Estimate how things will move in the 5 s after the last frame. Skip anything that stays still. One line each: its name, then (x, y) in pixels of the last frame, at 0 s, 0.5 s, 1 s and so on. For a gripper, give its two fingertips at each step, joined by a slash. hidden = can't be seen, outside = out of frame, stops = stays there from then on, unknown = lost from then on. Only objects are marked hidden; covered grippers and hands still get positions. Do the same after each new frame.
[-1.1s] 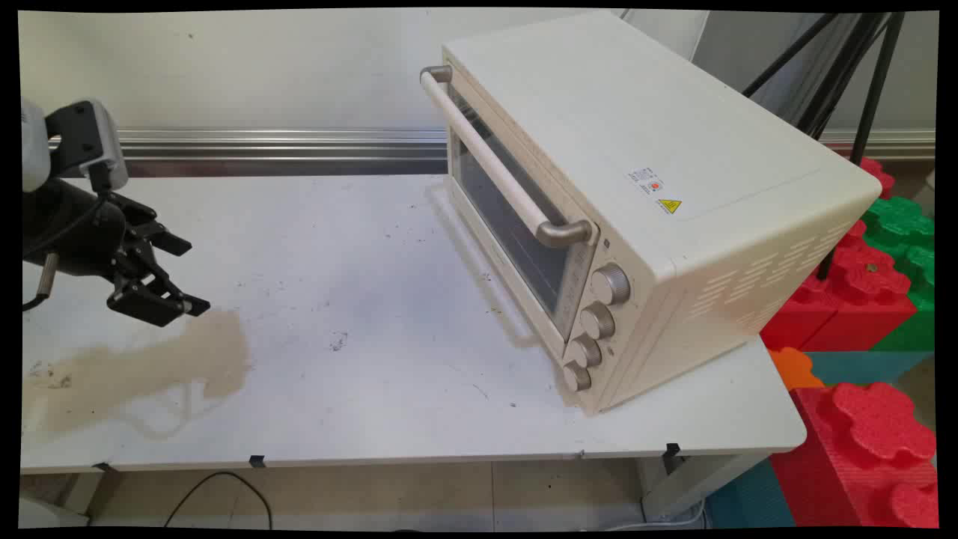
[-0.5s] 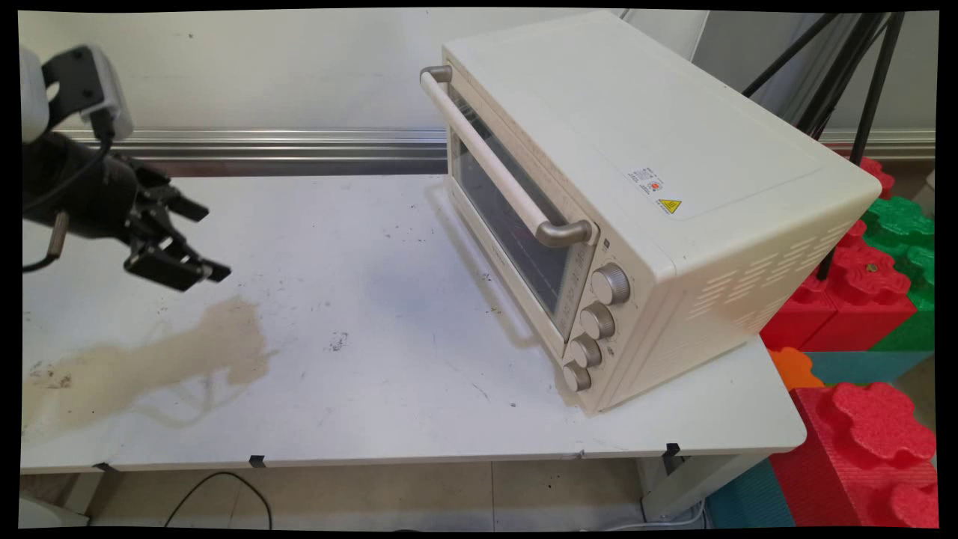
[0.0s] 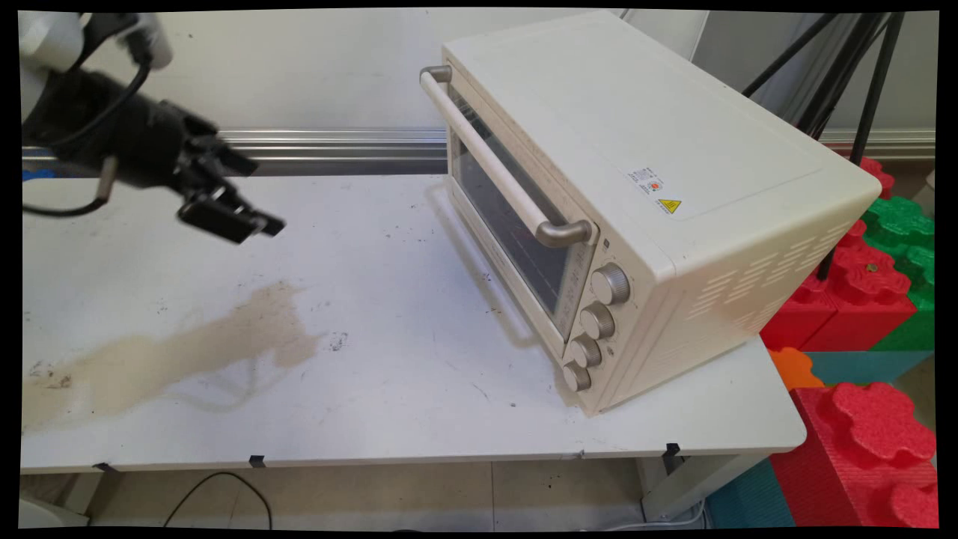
toaster oven door with handle: (510, 202) (510, 202) (510, 202) (510, 202) (510, 202) (510, 202) (510, 202) (510, 202) (505, 203) (492, 210) (476, 219)
black robot gripper: (283, 226)/(256, 166) (356, 177)/(326, 117) (410, 155)/(379, 97) (463, 135)/(430, 79) (500, 126)/(465, 75) (499, 117)/(472, 114) (500, 119)/(477, 129) (505, 134)/(483, 147) (495, 149)/(474, 161) (474, 165)/(453, 178) (442, 185)/(421, 198)

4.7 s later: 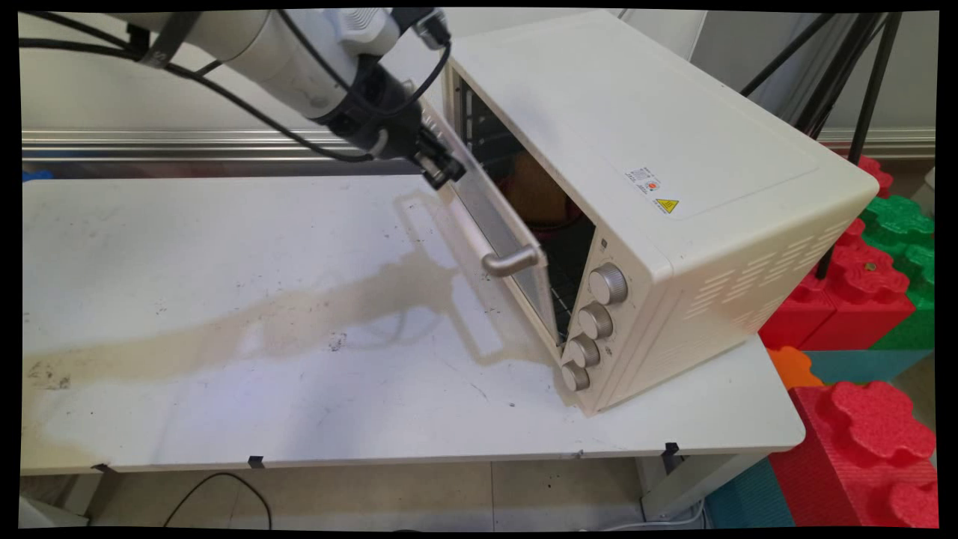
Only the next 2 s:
toaster oven door with handle: (485, 213) (468, 224) (452, 237) (443, 248) (434, 262)
black robot gripper: (460, 174)/(439, 187) (427, 195)/(405, 208) (398, 219)/(374, 234) (380, 238)/(355, 253) (361, 259)/(335, 275)

